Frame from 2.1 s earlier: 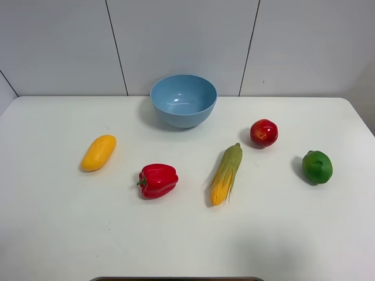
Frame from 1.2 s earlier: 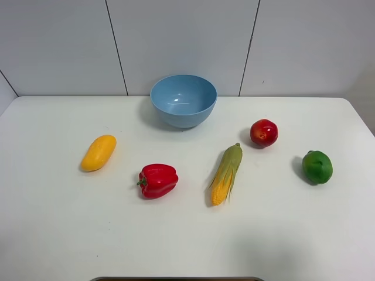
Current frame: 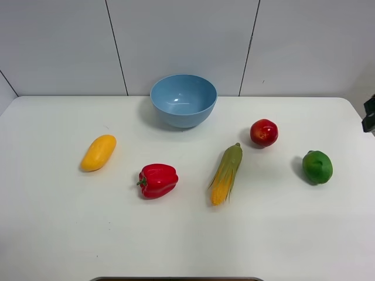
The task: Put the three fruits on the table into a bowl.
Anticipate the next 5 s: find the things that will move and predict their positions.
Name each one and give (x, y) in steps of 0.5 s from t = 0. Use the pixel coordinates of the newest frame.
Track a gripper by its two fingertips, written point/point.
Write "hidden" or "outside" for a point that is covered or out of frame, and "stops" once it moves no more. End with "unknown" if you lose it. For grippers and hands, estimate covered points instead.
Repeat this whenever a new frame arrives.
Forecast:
green lime: (317, 167) (317, 167) (317, 167) (317, 167) (317, 167) (317, 167) (318, 167) (319, 165) (320, 161) (324, 144) (331, 108)
right gripper: (364, 131)/(374, 135) (340, 136)/(372, 139) (313, 159)/(354, 162) (305, 164)/(343, 167) (299, 167)/(335, 170) (297, 171)/(331, 174) (298, 172)/(329, 175) (300, 170)/(330, 172) (301, 166)/(331, 168) (305, 149)/(336, 151) (308, 112)/(342, 113)

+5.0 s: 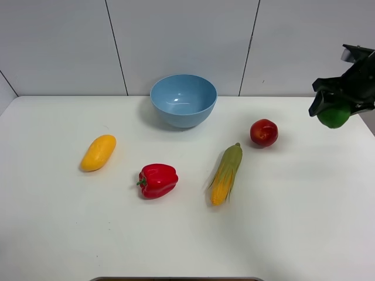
green lime: (333, 111) (297, 76) (246, 72) (207, 76) (190, 88) (186, 94) (178, 104) stops
right gripper: (311, 115)/(345, 117) (275, 81)/(307, 78) (227, 77)/(254, 71) (192, 81)/(215, 73) (175, 92)/(197, 85) (173, 96)/(196, 88) (172, 94)/(199, 84) (179, 82)/(208, 72) (199, 66)/(232, 56) (225, 62)/(263, 54) (247, 89)/(286, 85)

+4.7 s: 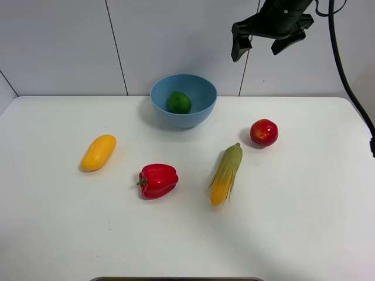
right gripper: (234, 61)/(274, 54) (253, 104)/(292, 101) (251, 120)/(287, 117) (253, 129)/(289, 128) (252, 132)/(287, 132) (249, 134)/(283, 134) (246, 136)/(279, 137) stops

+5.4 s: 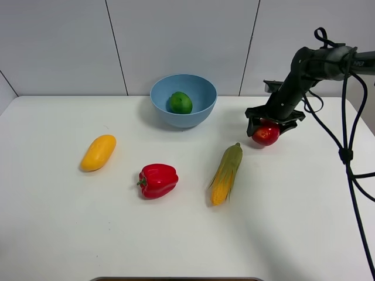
round red fruit: (266, 132) (259, 100) (230, 72) (204, 76) (198, 90) (196, 100) (195, 107) stops
right gripper: (249, 136)/(278, 135) (241, 104)/(272, 102) (211, 76)/(241, 73) (187, 79)/(214, 75) (186, 82)/(214, 76) (191, 74)/(224, 66) (193, 69)/(230, 60) outside outside outside outside

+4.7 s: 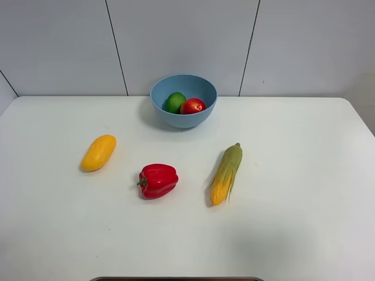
left gripper: outside outside outside outside outside outside outside (36, 111)/(0, 102) (60, 110)/(21, 100) (81, 126)/(44, 117) (101, 143)/(68, 136)

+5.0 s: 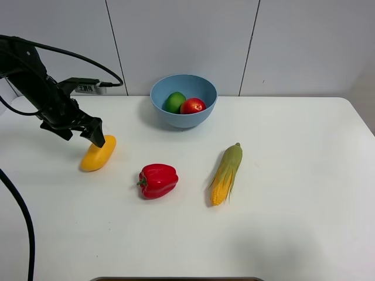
yellow mango: (98, 153) (98, 153) (98, 153) (98, 152) (96, 151) (95, 151) (94, 150) (92, 135) (96, 115) (120, 87) (145, 60)
left gripper: (103, 145)/(70, 138) (109, 149)/(77, 141) (113, 155)/(83, 146) (113, 158)/(87, 148) (111, 158)/(89, 148) (109, 158)/(91, 148) (109, 157)/(91, 147) (107, 142)/(88, 132) (112, 122)/(93, 112) (137, 93)/(117, 85) (162, 63)/(141, 58)

